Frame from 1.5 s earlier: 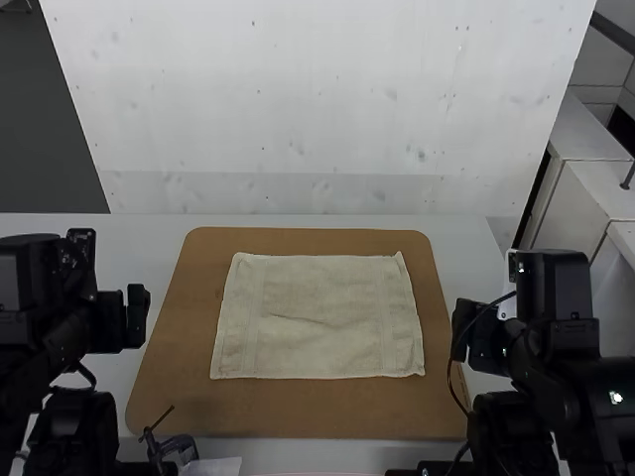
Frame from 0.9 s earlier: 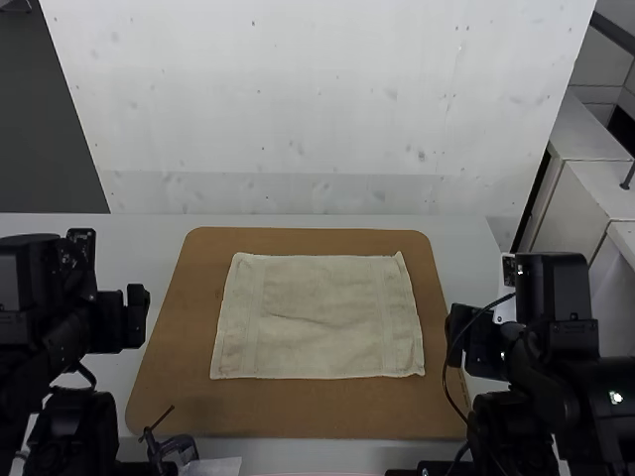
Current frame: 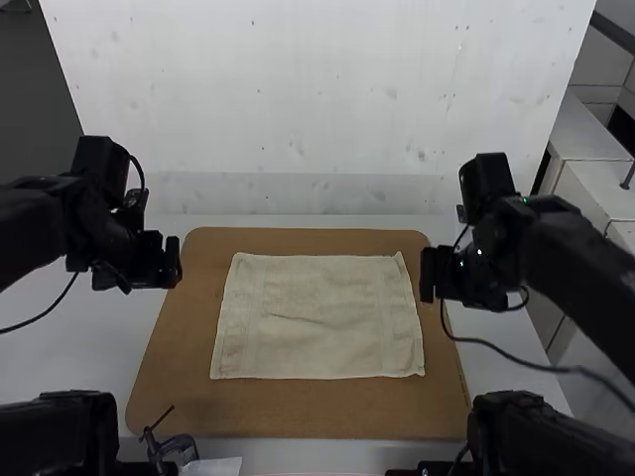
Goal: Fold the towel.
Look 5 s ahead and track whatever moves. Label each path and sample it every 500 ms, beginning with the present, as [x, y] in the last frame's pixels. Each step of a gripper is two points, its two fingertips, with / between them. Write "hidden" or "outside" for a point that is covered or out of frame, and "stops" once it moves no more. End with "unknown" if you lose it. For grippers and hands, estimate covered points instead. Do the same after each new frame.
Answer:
beige towel: [319, 314] [319, 314] [319, 314] [320, 313] [320, 313] [320, 313] [321, 307] [322, 292] [321, 266] [321, 265] [323, 280]
left gripper: [159, 278]/[180, 277] [161, 274]/[191, 273] [163, 270]/[202, 269] [169, 266]/[214, 265] [191, 263]/[231, 263] [212, 260]/[249, 261] [230, 257]/[250, 259] [235, 238]/[247, 239] [239, 207]/[244, 208] [235, 212]/[240, 213] [232, 251]/[238, 253]
right gripper: [426, 297]/[437, 297] [417, 285]/[428, 285] [409, 273]/[420, 273] [402, 263]/[412, 263] [402, 262]/[409, 262] [402, 262]/[407, 261] [401, 252]/[406, 251] [398, 232]/[404, 231] [395, 201]/[401, 201] [401, 215]/[407, 215] [410, 248]/[416, 248]

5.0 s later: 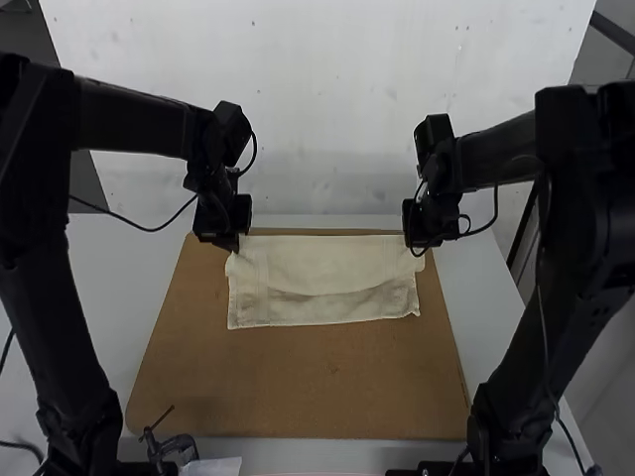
beige towel: [323, 280] [323, 283] [323, 286] [323, 289] [323, 293] [323, 297] [323, 301] [323, 302] [325, 303] [325, 303] [365, 299]
left gripper: [232, 251]/[238, 253] [233, 254]/[239, 256] [234, 257]/[240, 259] [235, 262]/[241, 263] [233, 272]/[238, 273] [223, 282]/[238, 282] [204, 293]/[241, 289] [193, 279]/[239, 271] [192, 267]/[238, 258] [190, 271]/[236, 261] [186, 273]/[232, 263]
right gripper: [410, 248]/[416, 248] [409, 255]/[415, 255] [408, 261]/[414, 261] [406, 268]/[413, 268] [405, 272]/[411, 272] [404, 275]/[418, 275] [403, 276]/[436, 275] [402, 287]/[441, 291] [406, 299]/[429, 302] [407, 300]/[418, 299] [449, 298]/[459, 298]

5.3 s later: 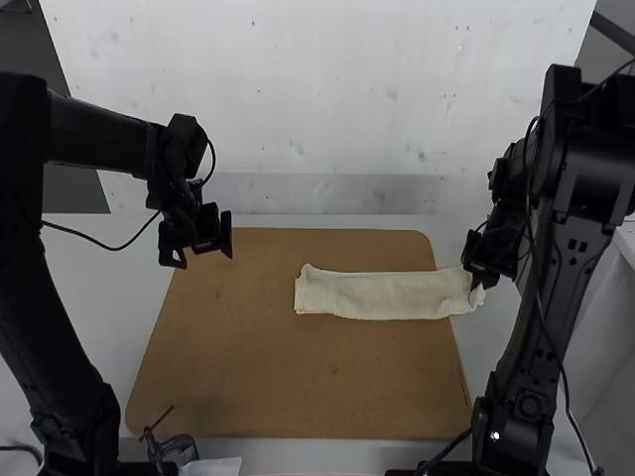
beige towel: [389, 295] [362, 294] [348, 292] [342, 292] [340, 292] stops
left gripper: [186, 269]/[231, 259] [178, 275]/[223, 264] [173, 269]/[219, 258] [169, 275]/[215, 264] [166, 276]/[213, 266] [165, 279]/[212, 269] [164, 281]/[211, 270] [163, 278]/[209, 268] [161, 275]/[208, 265] [158, 276]/[205, 266] [154, 265]/[201, 255]
right gripper: [471, 290]/[480, 289] [377, 277]/[385, 274] [331, 281]/[339, 277] [312, 278]/[323, 274] [303, 244]/[322, 242] [314, 263]/[325, 262] [316, 285]/[322, 283] [305, 291]/[311, 289] [297, 289]/[303, 287] [289, 269]/[318, 265] [329, 223]/[373, 225]

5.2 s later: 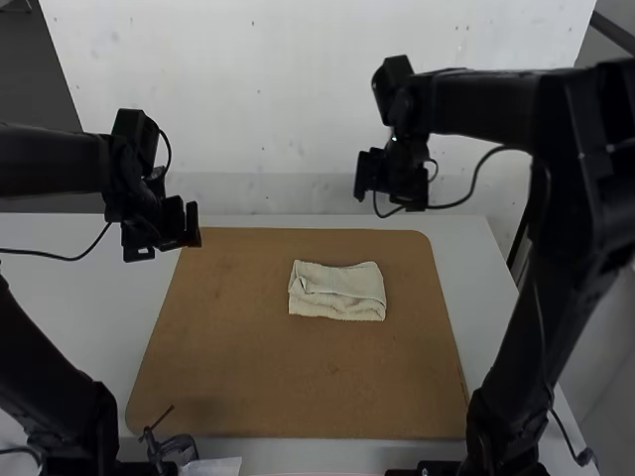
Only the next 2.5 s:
left gripper: [153, 257]/[199, 246] [144, 249]/[188, 235] [132, 222]/[170, 211] [126, 229]/[148, 223] [132, 266]/[140, 265] [138, 287]/[145, 287]
right gripper: [359, 201]/[402, 206] [428, 240]/[458, 245] [453, 272]/[467, 276] [454, 289]/[462, 291] [454, 301]/[460, 302] [454, 310]/[460, 310]

